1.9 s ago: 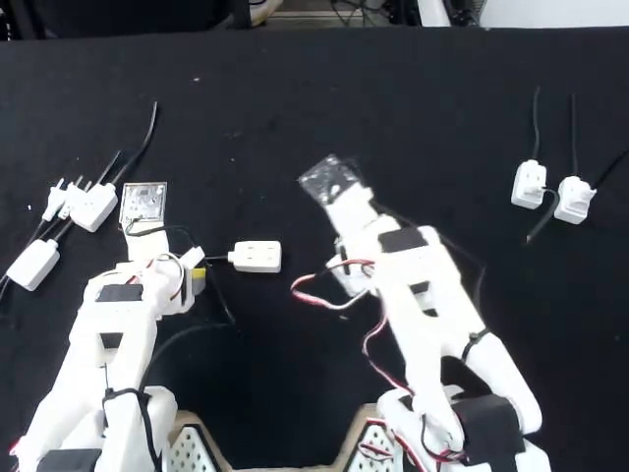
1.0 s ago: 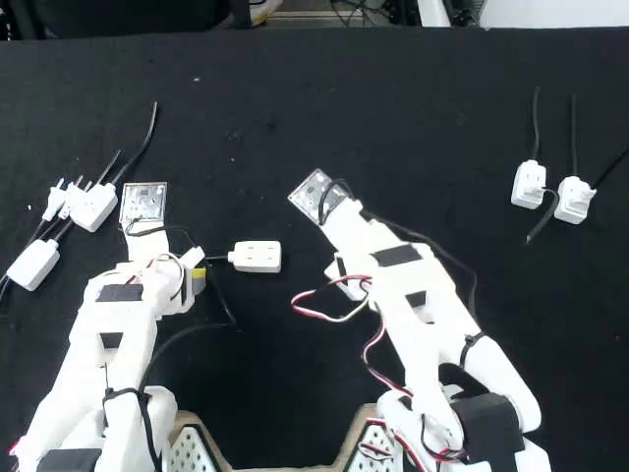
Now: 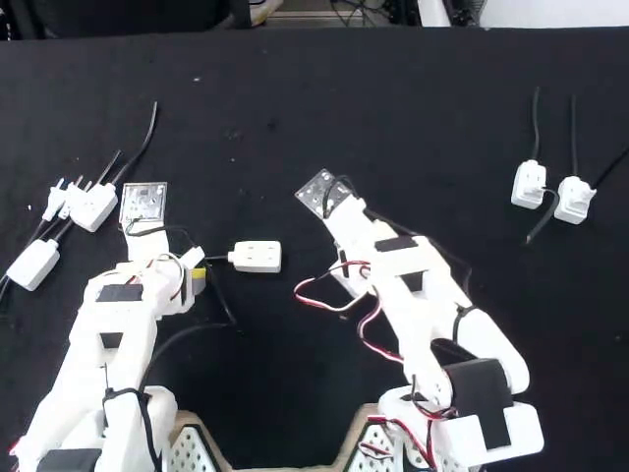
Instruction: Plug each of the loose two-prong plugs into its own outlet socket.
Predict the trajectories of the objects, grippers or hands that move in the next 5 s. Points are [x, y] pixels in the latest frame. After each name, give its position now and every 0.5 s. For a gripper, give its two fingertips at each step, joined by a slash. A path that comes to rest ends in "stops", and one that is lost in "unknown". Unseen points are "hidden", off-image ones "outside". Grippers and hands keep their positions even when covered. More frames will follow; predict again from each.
left gripper: [200, 272]/[163, 272] [200, 272]/[163, 272] [200, 272]/[163, 272] [200, 274]/[163, 274] [193, 257]/[153, 258] [197, 223]/[153, 225] [226, 215]/[178, 216] [231, 226]/[182, 227] [238, 233]/[187, 233] [248, 239]/[197, 236] [250, 240]/[198, 237]
right gripper: [363, 290]/[372, 284] [369, 277]/[379, 271] [343, 262]/[353, 256] [304, 256]/[313, 249] [284, 254]/[293, 247] [283, 254]/[292, 247] [270, 262]/[279, 254] [243, 277]/[252, 268] [234, 283]/[243, 274] stops

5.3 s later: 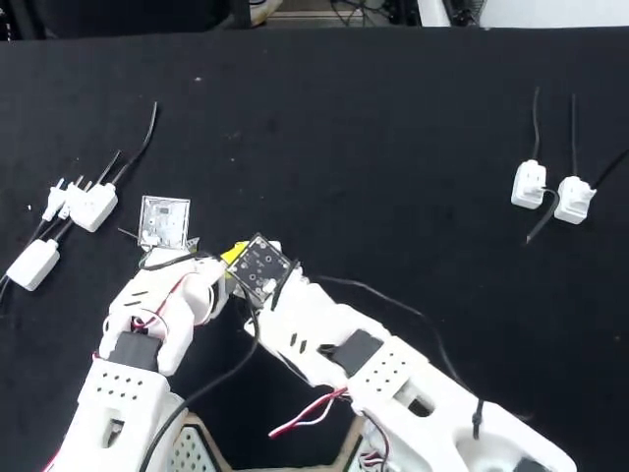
left gripper: [251, 241]/[199, 238] [251, 240]/[200, 238] [251, 239]/[201, 238] [250, 235]/[200, 235] [250, 232]/[199, 233] [250, 230]/[199, 231] [250, 227]/[198, 226] stops
right gripper: [234, 277]/[244, 268] [235, 275]/[251, 263] [236, 273]/[258, 257] [238, 270]/[267, 251] [239, 267]/[272, 248] [239, 266]/[273, 247] [240, 263]/[276, 246] stops

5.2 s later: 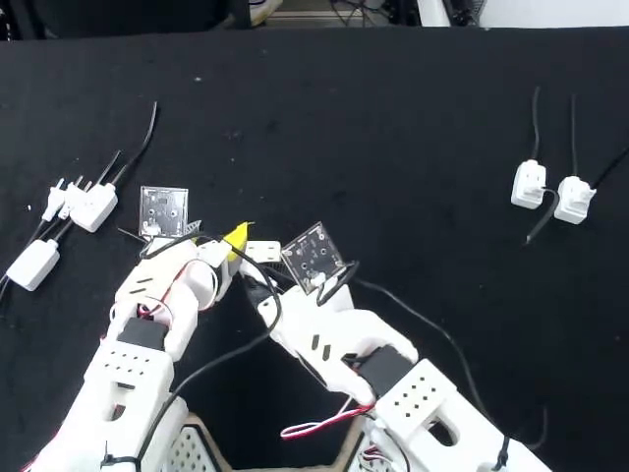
left gripper: [252, 222]/[200, 221] [243, 225]/[193, 224] [234, 227]/[185, 227] [225, 230]/[177, 230] [224, 241]/[189, 246] [229, 267]/[198, 272] [225, 254]/[188, 257] [222, 241]/[178, 242] [226, 235]/[178, 235] [234, 235]/[185, 234] [240, 234]/[190, 233]
right gripper: [239, 259]/[280, 245] [249, 252]/[286, 239] [259, 245]/[292, 233] [268, 239]/[298, 227] [274, 254]/[300, 242] [275, 259]/[298, 247] [261, 263]/[285, 248] [247, 268]/[272, 249] [240, 266]/[266, 248] [239, 261]/[266, 244] [236, 260]/[267, 241]

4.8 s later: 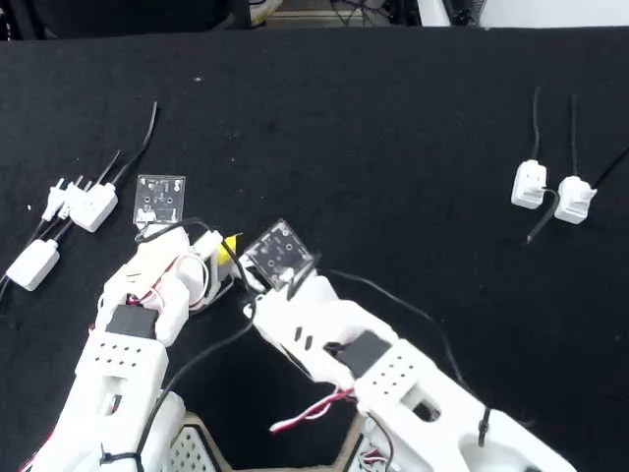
left gripper: [240, 234]/[190, 233] [240, 233]/[190, 233] [239, 230]/[189, 230] [239, 230]/[189, 230] [240, 230]/[189, 230] [234, 232]/[183, 232] [217, 239]/[170, 241] [200, 257]/[156, 260] [179, 272]/[138, 280] stops
right gripper: [238, 258]/[265, 242] [235, 262]/[269, 240] [233, 262]/[272, 241] [234, 261]/[273, 241] [235, 260]/[274, 241] [244, 255]/[281, 237] [267, 246]/[298, 230] [291, 243]/[315, 231] [295, 248]/[316, 236] [286, 247]/[308, 236] [276, 250]/[297, 238]

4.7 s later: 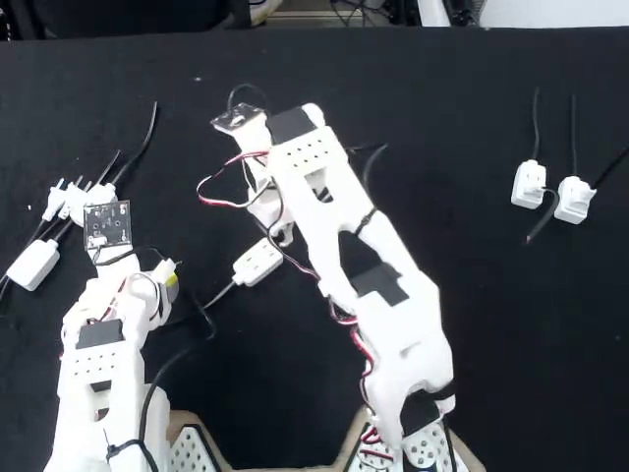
right gripper: [282, 246]/[304, 234] [272, 253]/[293, 241] [272, 249]/[292, 237] [269, 250]/[290, 237] [259, 263]/[281, 249] [257, 263]/[279, 249] [257, 257]/[279, 244] [261, 252]/[283, 239] [263, 253]/[285, 240] [261, 263]/[282, 250] [258, 270]/[279, 256]

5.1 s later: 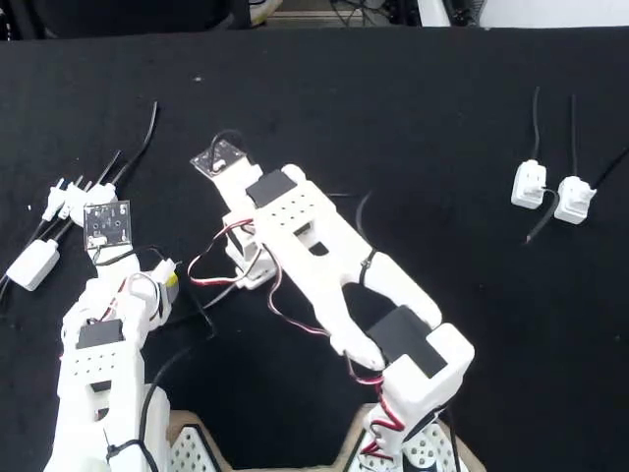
right gripper: [258, 271]/[278, 258] [255, 272]/[276, 259] [251, 276]/[272, 262] [249, 278]/[269, 264] [255, 271]/[275, 258] [281, 255]/[302, 242] [290, 261]/[310, 248] [289, 257]/[309, 245] [284, 246]/[305, 233] [281, 249]/[301, 236] [277, 253]/[298, 240]

